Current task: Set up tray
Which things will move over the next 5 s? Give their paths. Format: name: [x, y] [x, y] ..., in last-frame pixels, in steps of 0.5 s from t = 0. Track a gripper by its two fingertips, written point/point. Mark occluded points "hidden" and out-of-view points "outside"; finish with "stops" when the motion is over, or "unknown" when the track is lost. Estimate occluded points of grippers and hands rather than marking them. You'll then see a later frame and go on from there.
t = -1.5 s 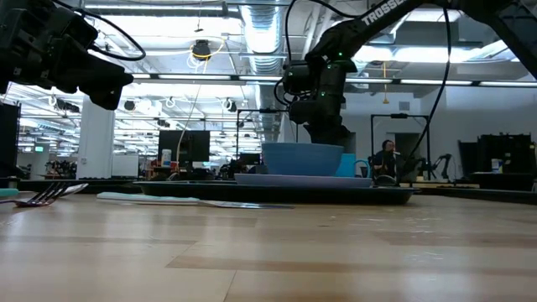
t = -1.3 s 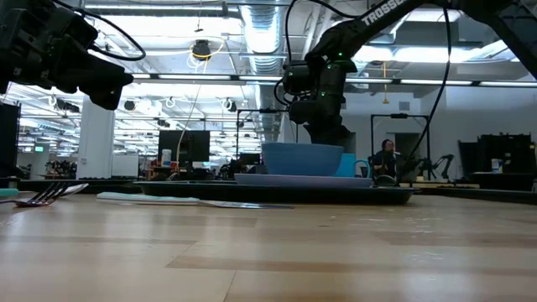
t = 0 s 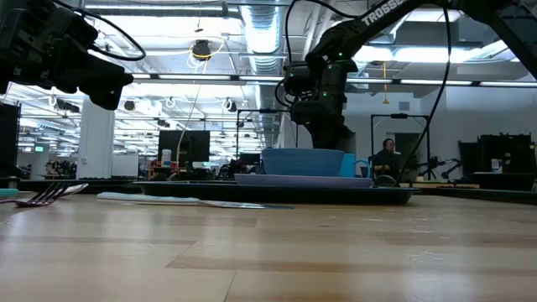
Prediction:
robot's left gripper: [130, 77]/[123, 71] [130, 77]/[123, 71] [130, 77]/[122, 71] [130, 77]/[123, 71] [131, 75]/[123, 70] [142, 69]/[138, 62] [139, 36]/[133, 27] [133, 27]/[127, 15] outside [58, 67]/[56, 59] [50, 96]/[47, 90]
robot's right gripper: [318, 161]/[322, 163] [318, 141]/[322, 144] [343, 78]/[346, 82] outside [388, 0]/[393, 6] [362, 102]/[369, 106] [360, 101]/[368, 105] [361, 101]/[368, 105] [351, 99]/[359, 104] [329, 85]/[336, 92] [329, 87]/[336, 93]

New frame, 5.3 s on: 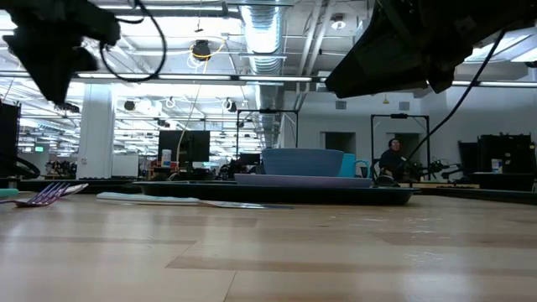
black cloth napkin: [106, 190] [106, 190] [106, 190] [106, 190] [106, 190] [106, 188] [106, 186] [106, 183] [117, 170] [138, 133] [159, 101]
robot's left gripper: [63, 104]/[56, 101] [119, 105]/[111, 107] [107, 138]/[101, 139] [98, 168]/[89, 170] [97, 174]/[87, 177] [94, 188]/[83, 192] [89, 198]/[78, 202] [88, 195]/[87, 195] [100, 165]/[100, 165] [134, 100]/[134, 100] [155, 55]/[155, 55]
robot's right gripper: [329, 87]/[336, 93] [330, 92]/[337, 97] [332, 90]/[338, 96] [332, 91]/[338, 96] [334, 94]/[340, 100] [335, 95]/[340, 101] [339, 93]/[344, 99] stops

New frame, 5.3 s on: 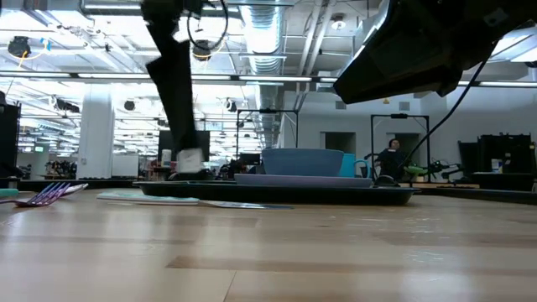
black cloth napkin: [179, 102] [218, 124] [207, 154] [198, 166] [200, 172] [200, 177] [199, 178] [199, 178] [197, 180] stops
robot's left gripper: [169, 65]/[169, 65] [208, 88]/[208, 88] [200, 128]/[200, 128] [187, 159]/[187, 159] [198, 175]/[198, 175] [186, 189]/[186, 189] [186, 193]/[186, 193] [186, 193]/[186, 193] [183, 192]/[183, 193] [172, 192]/[173, 193] [165, 149]/[165, 147]

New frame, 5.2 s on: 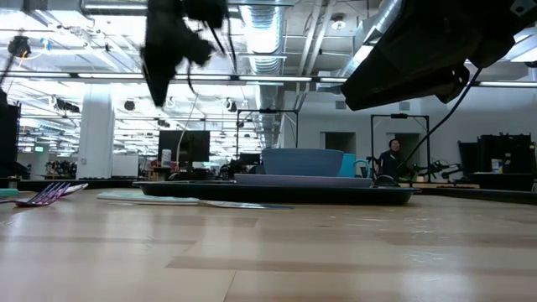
robot's left gripper: [159, 106]/[160, 102] [129, 30]/[127, 16] [94, 72]/[99, 63] [51, 108]/[61, 96] [22, 115]/[27, 101] [10, 115]/[15, 101] [16, 115]/[25, 101] [23, 114]/[27, 101] [37, 113]/[41, 100] [25, 116]/[37, 102] outside/[7, 168]
robot's right gripper: [346, 95]/[349, 104] [336, 94]/[340, 103] [318, 100]/[324, 108] [302, 106]/[310, 112] [291, 109]/[299, 115] [280, 98]/[287, 102] [256, 76]/[263, 80] [286, 52]/[288, 58] [320, 87]/[321, 89] [345, 109]/[344, 110] [338, 98]/[340, 101]

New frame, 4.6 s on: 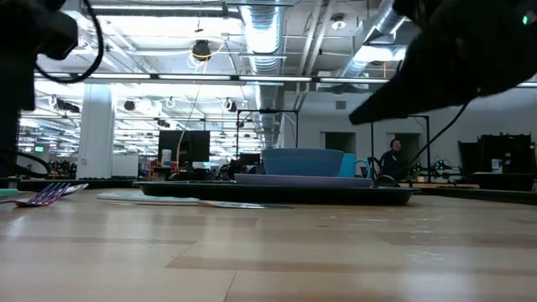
metal fork: [18, 200] [18, 200] [18, 200] [18, 200] [18, 200] [20, 200] [25, 198] [67, 166] [150, 121] [206, 133] [205, 170]
robot's left gripper: [14, 127]/[28, 114] outside outside/[15, 177] outside/[16, 198] outside/[9, 221] outside/[4, 222] outside [59, 171]/[59, 171] [178, 108]/[178, 108] [218, 140]/[218, 140] [206, 171]/[206, 171]
robot's right gripper: [350, 119]/[350, 119] [337, 92]/[338, 95] [346, 91]/[345, 95] [346, 91]/[345, 95] [347, 91]/[345, 95] [347, 91]/[345, 95] [347, 91]/[345, 95] [347, 91]/[345, 95] [343, 87]/[341, 90] [334, 102]/[333, 103] [323, 123]/[323, 121]

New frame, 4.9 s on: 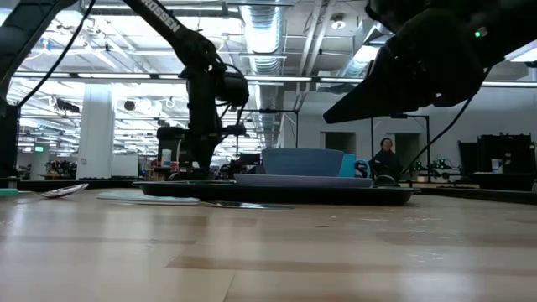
metal fork: [205, 170] [206, 169] [206, 172] [207, 173] [207, 177] [207, 181] stops
robot's left gripper: [206, 171]/[206, 171] [208, 171]/[208, 171] [207, 176]/[207, 176] [208, 176]/[208, 176] [208, 189]/[208, 189] [204, 194]/[207, 194] [194, 187]/[204, 188] [194, 134]/[202, 137] [207, 59]/[212, 57] [159, 6]/outside [61, 124]/[65, 118]
robot's right gripper: [325, 120]/[325, 119] [316, 127]/[317, 126] [313, 123]/[315, 123] [313, 123]/[314, 123] [312, 122]/[313, 122] [312, 122]/[313, 122] [312, 122]/[313, 122] [312, 122]/[313, 122] [312, 122]/[312, 123] [298, 100]/[298, 104] [296, 92]/[295, 96]

